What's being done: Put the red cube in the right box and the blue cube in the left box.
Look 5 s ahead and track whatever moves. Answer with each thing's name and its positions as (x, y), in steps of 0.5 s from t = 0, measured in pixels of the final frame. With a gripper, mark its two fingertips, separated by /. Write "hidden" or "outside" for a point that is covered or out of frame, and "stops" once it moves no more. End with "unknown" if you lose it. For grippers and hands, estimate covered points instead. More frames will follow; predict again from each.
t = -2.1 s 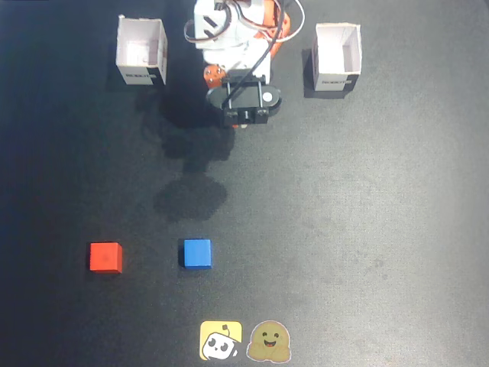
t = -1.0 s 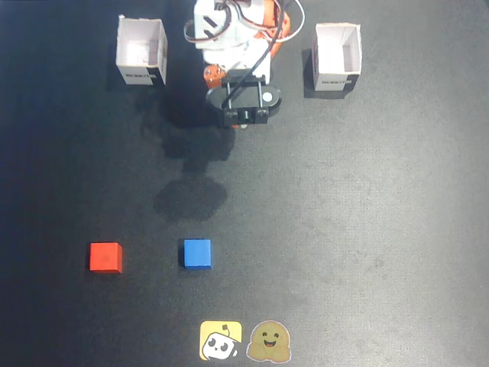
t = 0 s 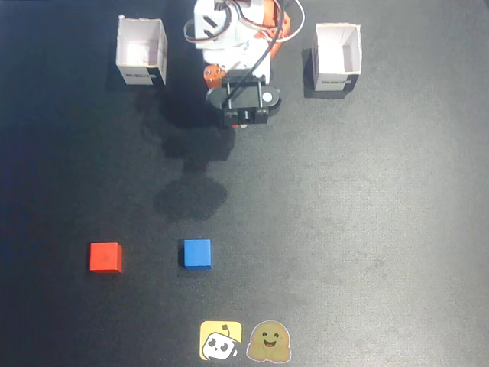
gripper: (239, 125)/(238, 125) (238, 129)/(238, 129) (222, 135)/(222, 135) (178, 166)/(177, 166) (135, 196)/(132, 195) (113, 214)/(101, 212) (109, 229)/(91, 226) (105, 243)/(84, 239) (122, 256)/(96, 253) (125, 262)/(90, 259) (116, 265)/(81, 262)

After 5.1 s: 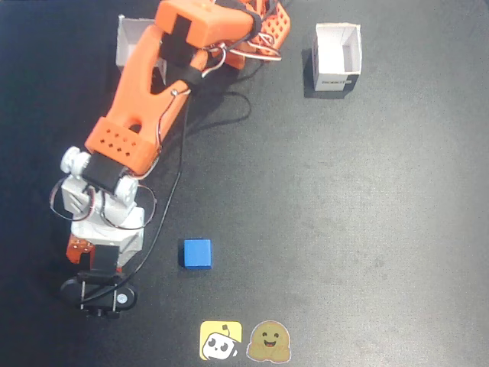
red cube: (106, 258) (106, 258) (106, 255) (107, 252) (105, 243) (87, 206) (88, 156) (91, 115) (84, 82) (99, 54) (119, 39)
gripper: (116, 266)/(80, 262) (118, 266)/(82, 263) (122, 265)/(88, 261) (122, 265)/(100, 262) (121, 247)/(98, 245) (100, 215)/(76, 212) (103, 166)/(79, 160) (100, 132)/(77, 122) (91, 94)/(76, 76) (104, 64)/(96, 44) (119, 45)/(116, 25)

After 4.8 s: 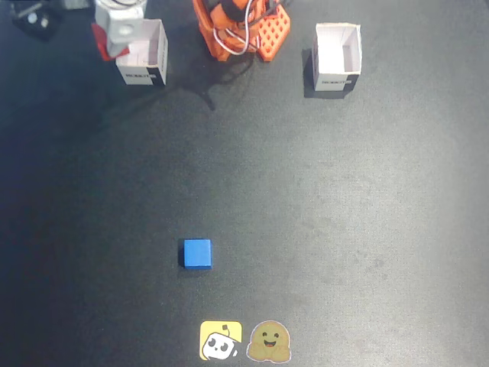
red cube: (112, 43) (131, 34) (138, 34) (138, 45) (144, 50) stops
gripper: (113, 52)/(108, 32) (132, 43)/(132, 23) (137, 42)/(137, 23) (133, 44)/(133, 21) (122, 45)/(120, 36) (107, 82)/(107, 82) (165, 131)/(165, 131) (199, 144)/(199, 144) (212, 153)/(212, 153) (207, 174)/(207, 174) (202, 198)/(192, 197)

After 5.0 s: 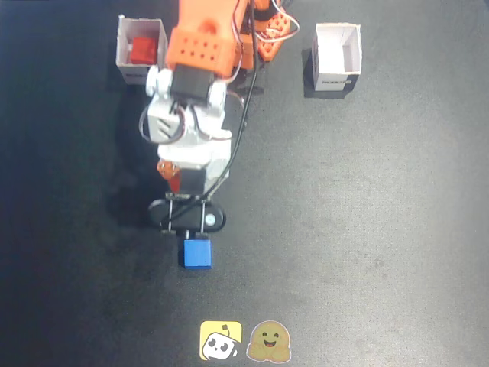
blue cube: (197, 254) hidden (197, 254) (197, 254) (199, 254) (204, 254) (211, 243) (249, 201) (288, 158) (316, 120) (330, 87)
gripper: (202, 198)/(192, 197) (207, 223)/(186, 220) (207, 237)/(180, 233) (212, 251)/(176, 247) (217, 258)/(185, 254) (219, 261)/(197, 258) (217, 249)/(196, 247) (212, 206)/(190, 204) (275, 161)/(252, 163) (331, 121)/(311, 130) (343, 78)/(325, 90)

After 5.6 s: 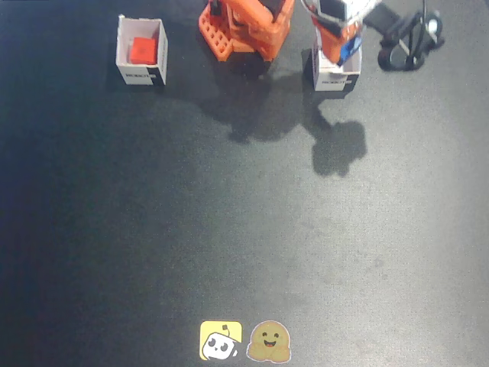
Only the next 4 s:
blue cube: (346, 47) (348, 46) (351, 48) (339, 66) (339, 66) hidden (339, 66) stops
gripper: (350, 44)/(334, 58) (350, 41)/(336, 55) (354, 43)/(340, 58) (355, 42)/(338, 61) (348, 55)/(345, 59) (343, 87)/(343, 87) (284, 131)/(284, 131) (249, 134)/(249, 134) (249, 127)/(249, 127)

